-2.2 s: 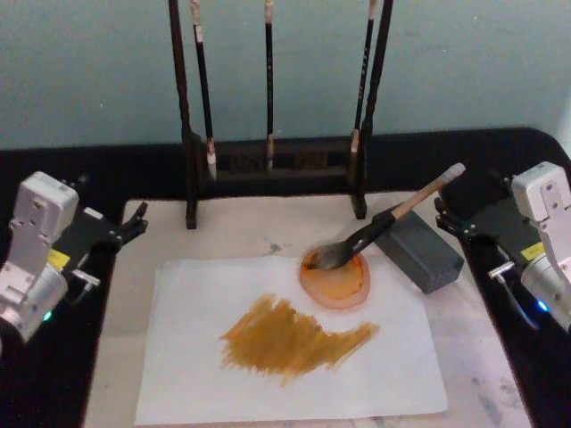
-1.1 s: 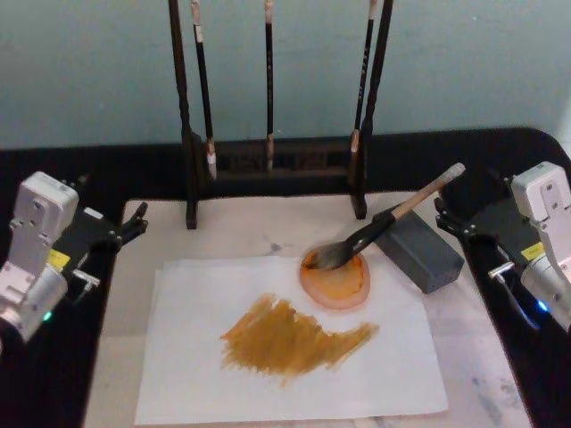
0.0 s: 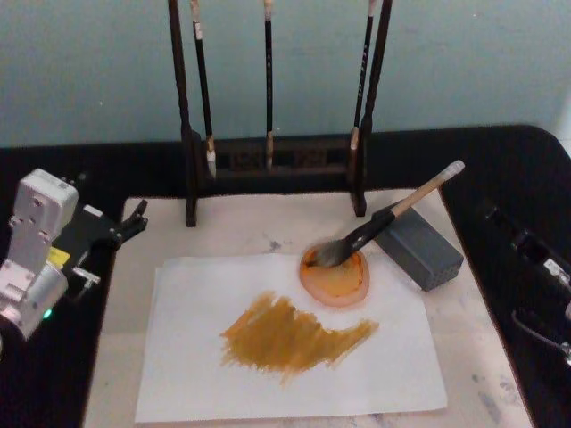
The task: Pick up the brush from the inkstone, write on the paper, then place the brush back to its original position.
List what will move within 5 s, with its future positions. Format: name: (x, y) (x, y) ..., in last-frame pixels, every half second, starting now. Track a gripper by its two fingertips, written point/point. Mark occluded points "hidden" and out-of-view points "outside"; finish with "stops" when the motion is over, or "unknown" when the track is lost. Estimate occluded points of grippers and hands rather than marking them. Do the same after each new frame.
large calligraphy brush with wooden handle: (382, 222) (382, 222) (382, 222) (382, 222) (382, 222) (382, 222) (382, 222) (381, 221) (382, 220) (385, 205) (380, 181)
robot's right gripper: (484, 203)/(514, 222) (462, 175)/(476, 205) (433, 162)/(447, 192) (422, 150)/(438, 178) (414, 151)/(431, 180) (418, 154)/(436, 182) (419, 157)/(433, 178) (424, 164)/(429, 172) (426, 166)/(429, 171) (432, 144)/(435, 149) (415, 100)/(419, 103)

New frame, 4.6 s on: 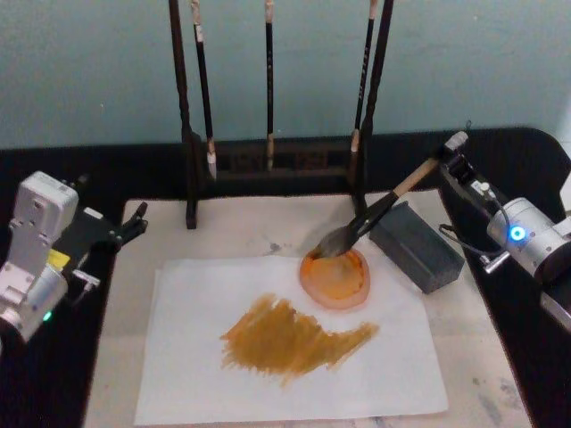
large calligraphy brush with wooden handle: (385, 202) (379, 176) (365, 163) (325, 208) (296, 253) (284, 272) (293, 264) (301, 257) (291, 265) (281, 274) (296, 259)
robot's right gripper: (430, 141)/(433, 146) (411, 84)/(415, 87) (367, 79)/(373, 75) (309, 138)/(315, 131) (272, 187)/(277, 178) (254, 217)/(259, 208) (279, 202)/(284, 194) (280, 189)/(286, 181) (240, 198)/(245, 189) (252, 209)/(257, 200) (274, 191)/(279, 183)

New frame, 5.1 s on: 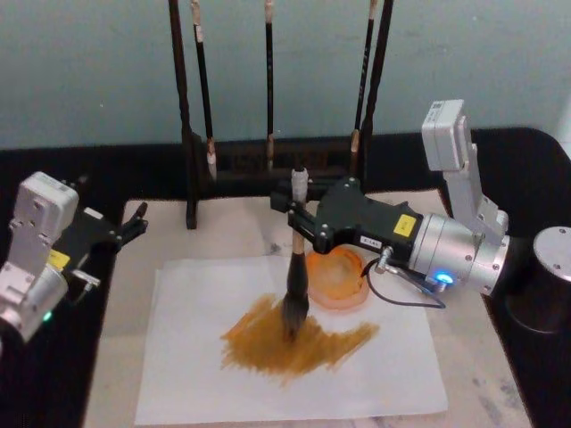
large calligraphy brush with wooden handle: (298, 257) (302, 240) (337, 221) (372, 202) (399, 189) (397, 203) (390, 213) (385, 218) (385, 222) (385, 225) (386, 227)
robot's right gripper: (274, 192)/(279, 184) (278, 179)/(283, 170) (290, 141)/(296, 133) (350, 104)/(356, 100) (443, 124)/(447, 128) (444, 147)/(447, 152) (435, 155)/(438, 160) (429, 164)/(432, 169) (431, 167)/(434, 172) (430, 166)/(433, 171) (425, 159)/(436, 176)

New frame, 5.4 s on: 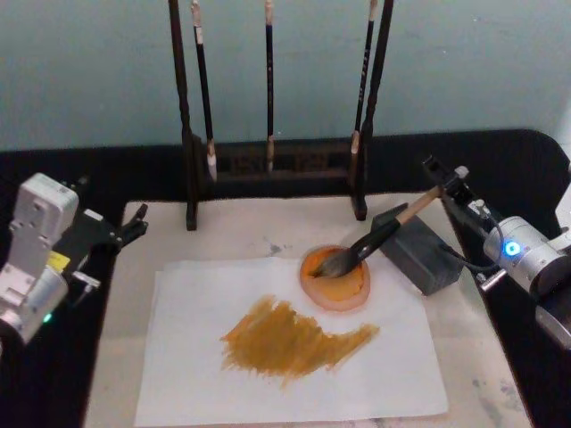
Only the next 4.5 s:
robot's right gripper: (422, 153)/(440, 182) (435, 160)/(457, 192) (464, 132)/(511, 137) (416, 191)/(473, 166) (424, 196)/(479, 178) stops

